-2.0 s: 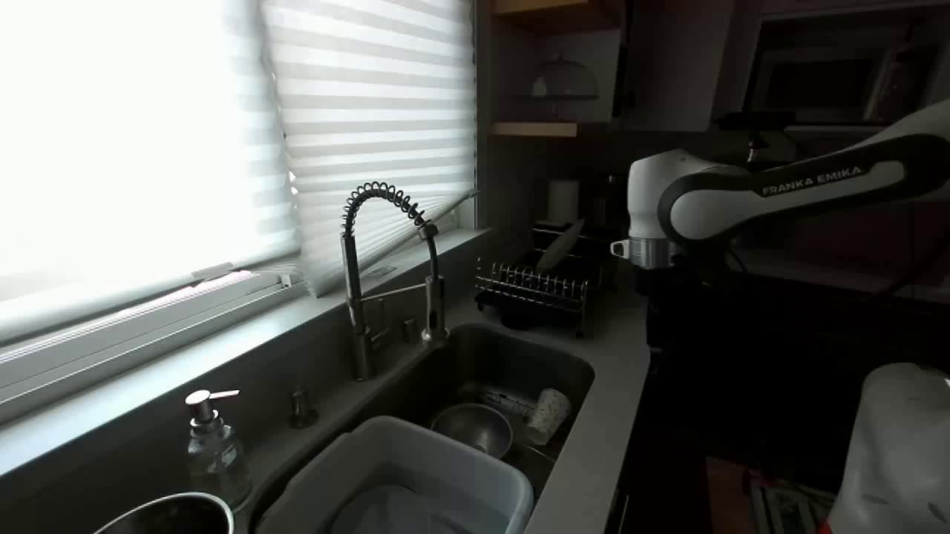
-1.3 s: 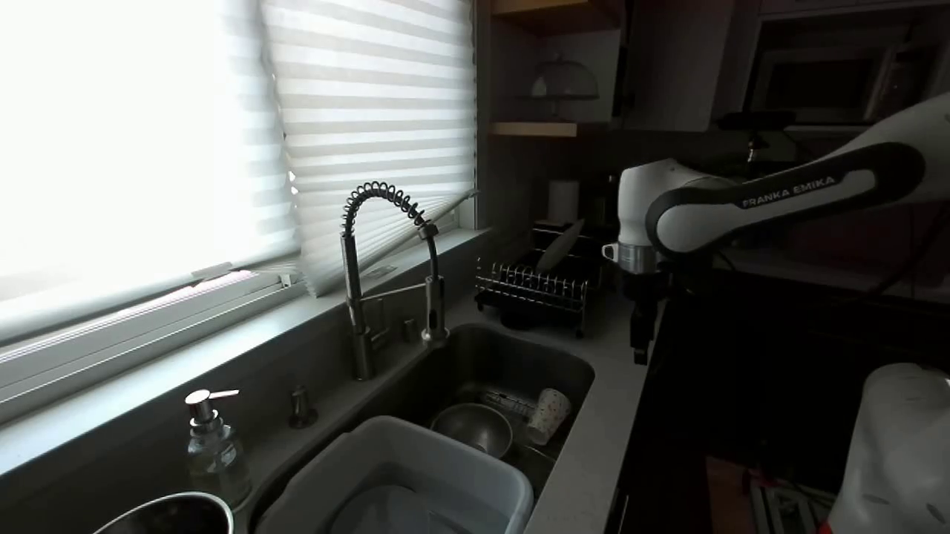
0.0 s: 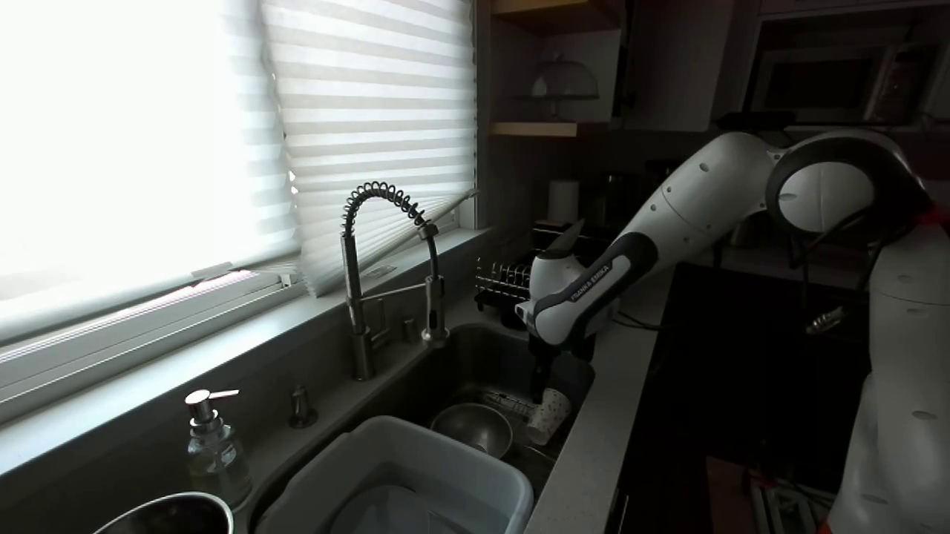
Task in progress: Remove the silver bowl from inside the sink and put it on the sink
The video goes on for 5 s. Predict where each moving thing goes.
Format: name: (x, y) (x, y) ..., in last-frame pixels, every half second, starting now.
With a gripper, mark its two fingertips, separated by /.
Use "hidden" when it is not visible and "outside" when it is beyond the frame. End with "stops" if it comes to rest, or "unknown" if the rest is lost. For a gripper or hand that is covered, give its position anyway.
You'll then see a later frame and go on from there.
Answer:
silver bowl: (472, 435) (472, 435) (472, 435) (472, 435) (472, 435) (472, 435) (473, 435) (476, 436) (463, 418) (471, 386) (473, 360)
gripper: (544, 378)/(538, 403) (527, 383)/(516, 406) (516, 395)/(503, 416) (514, 399)/(500, 418) (506, 410)/(498, 420) (507, 407)/(493, 423) (499, 419)/(493, 425) (492, 420)/(491, 421) (482, 401)/(481, 402) (493, 372)/(492, 373) (501, 353)/(499, 353)

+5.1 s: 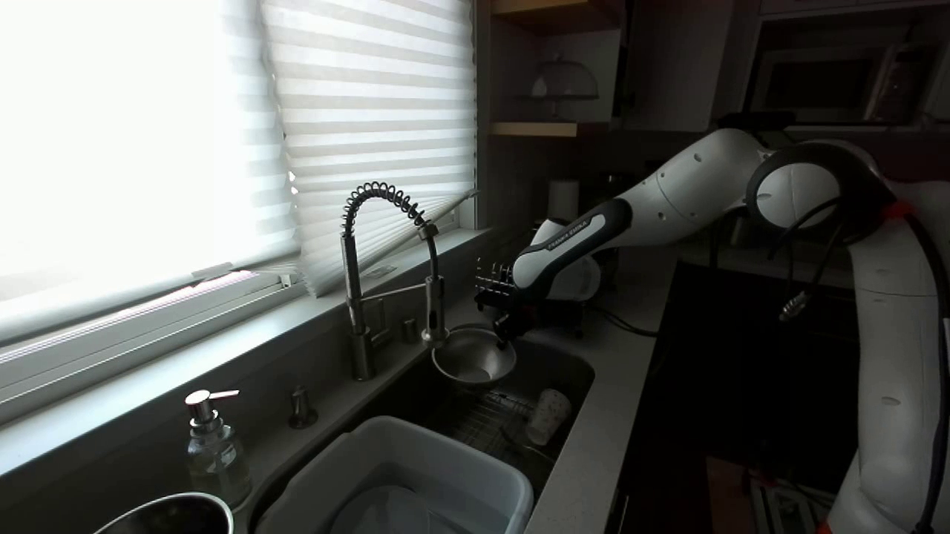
silver bowl: (473, 356) (473, 337) (472, 325) (467, 317) (459, 311) (448, 307) stops
gripper: (502, 349)/(500, 350) (503, 339)/(501, 339) (505, 330)/(503, 330) (501, 318)/(499, 317) (494, 320)/(491, 320) (483, 318)/(480, 317) (476, 314)/(474, 313) (479, 312)/(465, 306) (484, 308)/(456, 296) (487, 306)/(458, 295) (493, 296)/(463, 287)

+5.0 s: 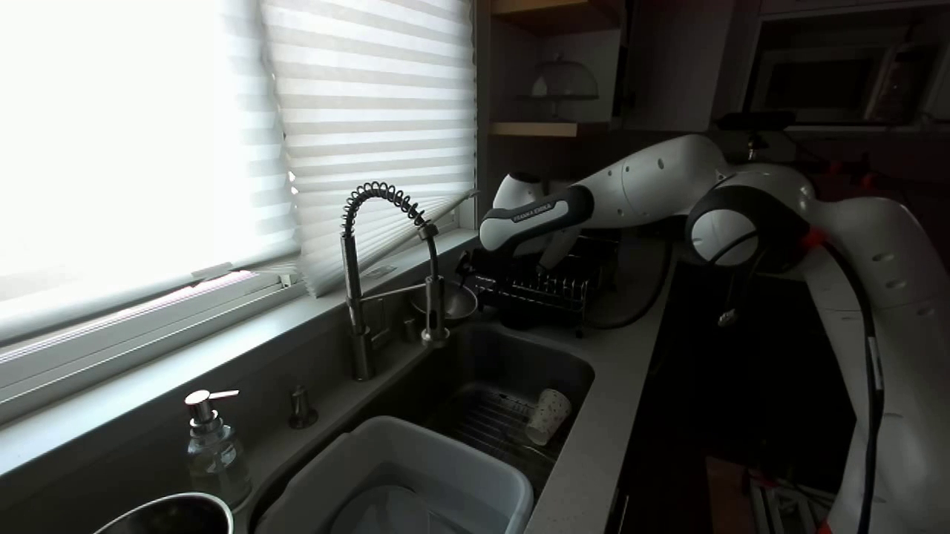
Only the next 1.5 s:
gripper: (493, 296)/(463, 287) (508, 284)/(475, 281) (531, 258)/(500, 262) (551, 239)/(521, 243)

